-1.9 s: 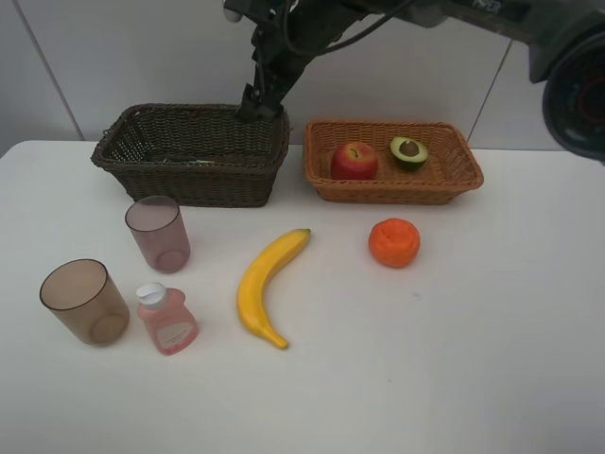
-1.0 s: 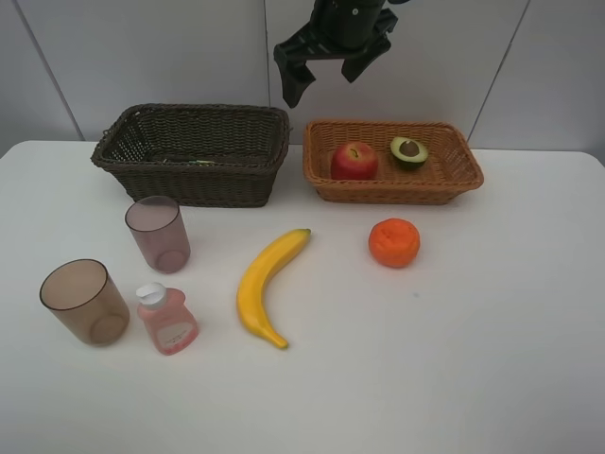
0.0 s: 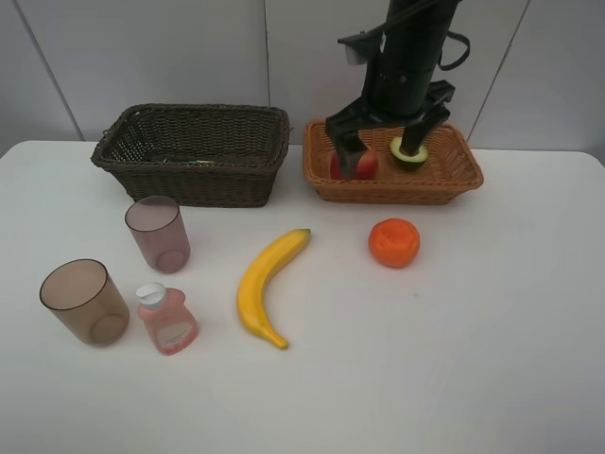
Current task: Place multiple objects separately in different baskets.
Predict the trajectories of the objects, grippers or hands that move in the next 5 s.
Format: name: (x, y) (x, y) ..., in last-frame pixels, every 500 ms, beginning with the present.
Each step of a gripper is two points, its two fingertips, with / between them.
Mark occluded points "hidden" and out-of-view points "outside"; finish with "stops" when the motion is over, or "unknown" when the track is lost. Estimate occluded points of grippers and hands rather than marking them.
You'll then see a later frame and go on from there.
orange tangerine: (394, 242) (394, 242) (394, 242) (394, 242) (394, 242) (394, 242) (393, 244) (393, 246) (398, 248) (404, 239) (423, 203)
right gripper: (348, 179)/(406, 155) (356, 212)/(414, 187) (363, 233)/(419, 207) (365, 242)/(419, 216) (362, 250)/(417, 224) (360, 257)/(414, 232) (365, 256)/(412, 233) (370, 256)/(413, 234) (376, 259)/(417, 236) (382, 250)/(423, 226) (400, 214)/(442, 188)

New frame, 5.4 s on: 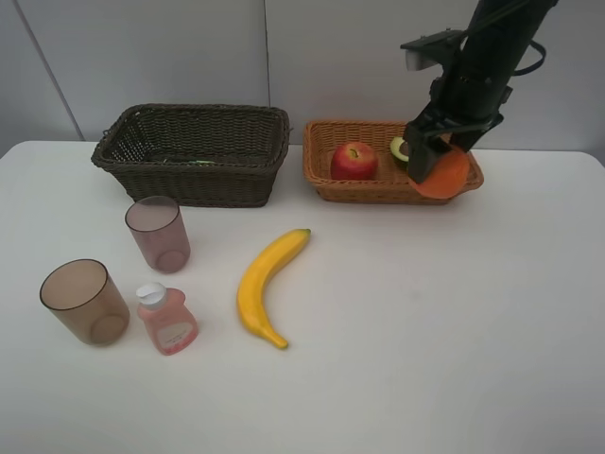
orange tangerine: (440, 171) (445, 138) (446, 142) (442, 150) (438, 158) (435, 164) stops
avocado half: (408, 152) (408, 152) (408, 152) (402, 149) (394, 145) (391, 145) (396, 149) stops
right gripper: (416, 183)/(459, 154) (422, 148)/(461, 126) (424, 151)/(460, 131) (422, 151)/(458, 131) (420, 151)/(457, 131) (418, 152)/(457, 131) (418, 151)/(456, 130) (422, 144)/(453, 127) (412, 140)/(439, 127) (379, 143)/(408, 132) (326, 179)/(352, 165)

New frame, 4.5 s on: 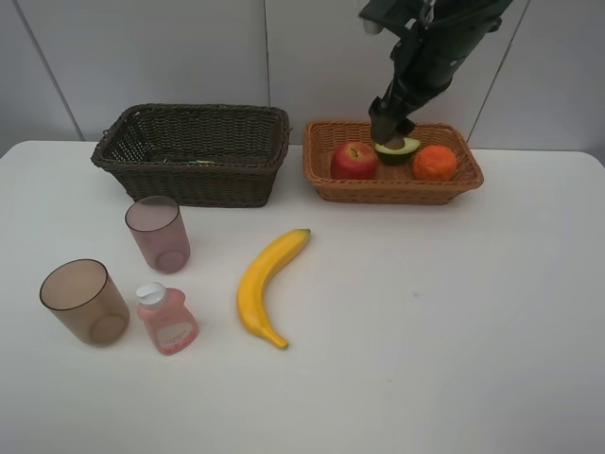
yellow banana: (264, 283) (264, 283) (264, 283) (264, 283) (264, 283) (264, 283) (264, 283) (264, 283) (264, 283) (265, 290) (280, 288)
right gripper: (378, 143)/(406, 132) (324, 181)/(349, 166) (279, 236)/(288, 201) (278, 271)/(267, 228) (275, 290)/(262, 242) (271, 301)/(261, 251) (270, 302)/(261, 253) (271, 303)/(260, 255) (271, 306)/(259, 260) (271, 296)/(267, 267) (287, 295)/(282, 266)

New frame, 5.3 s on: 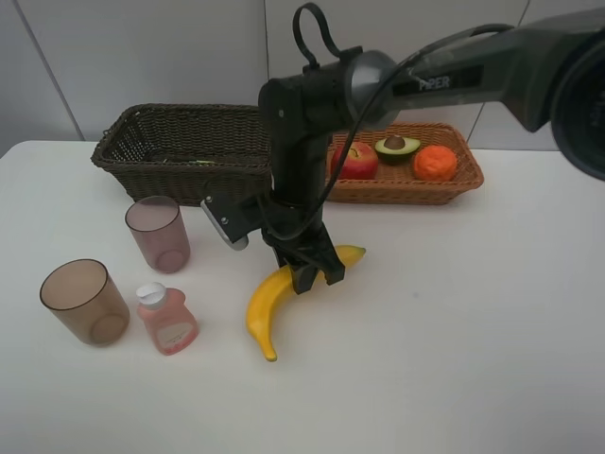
yellow banana: (291, 287) (297, 232) (367, 171) (389, 141) (412, 112) (401, 113) (398, 116) (394, 120) (383, 131) (371, 142) (364, 150)
right gripper: (298, 294)/(292, 265) (301, 241)/(298, 212) (365, 184)/(372, 156) (389, 152)/(398, 128) (412, 121)/(425, 100) (401, 122)/(416, 100) (398, 124)/(413, 103) (394, 129)/(409, 108) (392, 137)/(410, 114) (390, 145)/(411, 121) (389, 147)/(412, 124)

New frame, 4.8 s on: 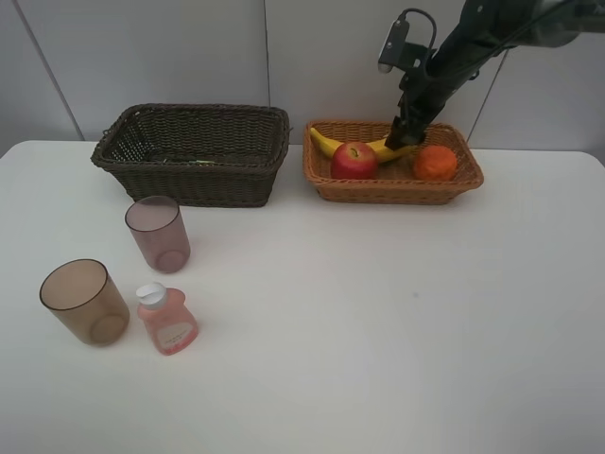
right gripper: (389, 149)/(412, 125) (389, 142)/(413, 122) (390, 145)/(415, 124) (394, 138)/(420, 117) (398, 117)/(431, 96) (428, 60)/(485, 39) (485, 70)/(567, 50) outside outside outside outside

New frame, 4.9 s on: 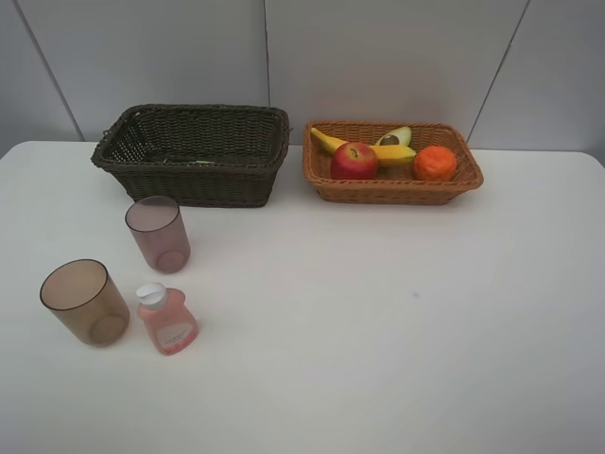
left gripper: outside outside outside outside outside outside outside outside outside (84, 193)/(17, 181) (110, 210)/(48, 201)

